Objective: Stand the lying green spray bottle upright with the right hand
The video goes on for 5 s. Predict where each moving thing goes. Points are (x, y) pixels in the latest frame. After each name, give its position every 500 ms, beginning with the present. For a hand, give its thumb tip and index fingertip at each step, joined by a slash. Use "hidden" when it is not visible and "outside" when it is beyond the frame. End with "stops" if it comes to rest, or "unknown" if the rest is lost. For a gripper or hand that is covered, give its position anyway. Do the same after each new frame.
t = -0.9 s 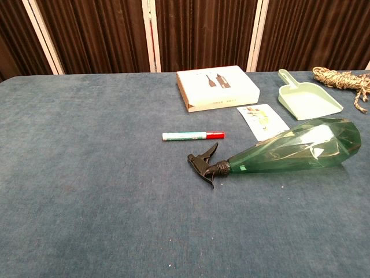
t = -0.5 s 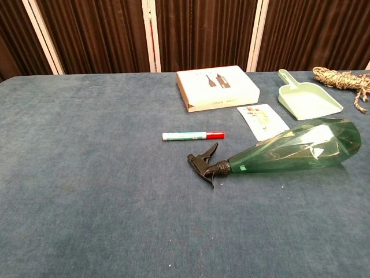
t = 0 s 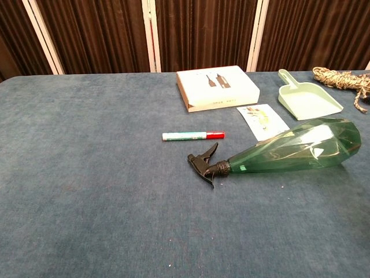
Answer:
green spray bottle: (289, 152) (289, 152) (289, 152) (289, 152) (286, 145) (289, 143) (285, 130) (276, 74) (288, 67) (292, 78) (288, 66)
right robot hand: outside (302, 189)/(276, 130) (275, 191)/(248, 144) (267, 181)/(243, 140) (268, 169)/(251, 139) (270, 166)/(256, 138) (269, 150)/(257, 119) (265, 96)/(258, 53) (276, 65)/(287, 14) (299, 45)/(318, 25) (312, 29)/(332, 16)

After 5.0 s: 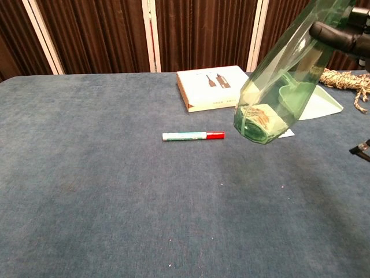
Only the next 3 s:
green spray bottle: (288, 66) (287, 86) (279, 103) (273, 109) (265, 105) (271, 104) (270, 104)
right robot hand: (312, 29)/(332, 16) (290, 81)/(317, 49) (279, 107)/(301, 74) (273, 119)/(293, 79) (272, 140)/(283, 78) (286, 134)/(295, 66) outside

